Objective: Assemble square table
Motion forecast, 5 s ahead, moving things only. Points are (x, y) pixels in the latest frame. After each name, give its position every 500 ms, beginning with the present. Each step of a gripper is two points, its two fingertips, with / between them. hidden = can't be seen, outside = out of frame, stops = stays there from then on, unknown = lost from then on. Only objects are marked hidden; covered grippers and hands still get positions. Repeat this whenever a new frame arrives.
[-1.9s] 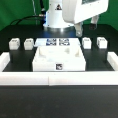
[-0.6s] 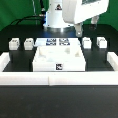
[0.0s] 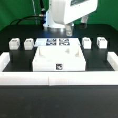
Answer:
white square tabletop: (59, 58) (59, 58) (59, 59) (58, 60) (60, 61) (72, 62) (83, 63) (88, 64) stops
gripper: (70, 35)/(80, 29) (58, 47)/(59, 41) (61, 54)/(61, 48) (60, 53)/(60, 50) (60, 52)/(60, 51) (68, 53)/(68, 52) (87, 53)/(87, 53) (87, 56)/(86, 55) (87, 57)/(86, 54) (87, 59)/(85, 52) (87, 59)/(85, 52)

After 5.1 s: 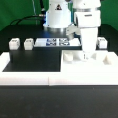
white table leg: (102, 43) (102, 43) (102, 43) (102, 43) (102, 43) (102, 43) (102, 43) (102, 43) (102, 43) (103, 42) (103, 37)
gripper: (87, 59)/(85, 52) (95, 46)/(97, 41) (103, 41)/(112, 37) (102, 40)/(117, 37) (101, 41)/(117, 39) (98, 39)/(114, 38) (96, 39)/(111, 39) (97, 42)/(111, 42) (100, 42)/(108, 42) (101, 42)/(107, 42) (98, 34)/(105, 34)

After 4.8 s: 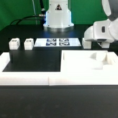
white table leg: (103, 42) (103, 30) (104, 27) (103, 26) (106, 25) (108, 27) (107, 36) (112, 48) (112, 52) (110, 55) (110, 55)
gripper: (101, 42)/(107, 42) (98, 29)/(105, 29) (99, 27)/(107, 27) (99, 20)/(107, 19) (101, 22)/(110, 21) (103, 25)/(112, 24) (100, 34)/(110, 33) (107, 45)/(116, 44) (107, 49)/(116, 48) (106, 53)/(115, 52) (103, 55)/(117, 53)

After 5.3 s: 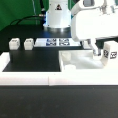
white table leg: (110, 55) (110, 55) (110, 55) (110, 55) (110, 55) (111, 55) (111, 56) (111, 57) stops
gripper: (100, 55)/outside (100, 55)/outside (101, 50)/outside (102, 53)/outside (105, 53)/outside (108, 52)/outside (107, 51)/(117, 53) (108, 51)/(115, 54) (106, 50)/outside (105, 51)/outside (107, 54)/outside

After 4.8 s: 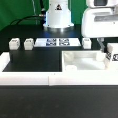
gripper: (107, 53)/outside (110, 53)/outside (108, 53)/outside (109, 53)/(115, 55) (105, 53)/outside (101, 56)/outside (106, 56)/outside (108, 54)/outside (109, 54)/(114, 57) (104, 54)/outside (100, 55)/outside

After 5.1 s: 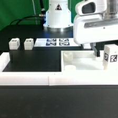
white square tabletop: (88, 65) (88, 65) (88, 65) (89, 64) (89, 64) (88, 62) (86, 64) stops
gripper: (100, 56)/outside (103, 56)/outside (107, 55)/outside (111, 54)/(116, 57) (113, 54)/(114, 58) (114, 54)/(113, 58) (114, 52)/(113, 60) (114, 52)/(113, 61) (114, 52)/(113, 61) (115, 48)/(116, 56) outside

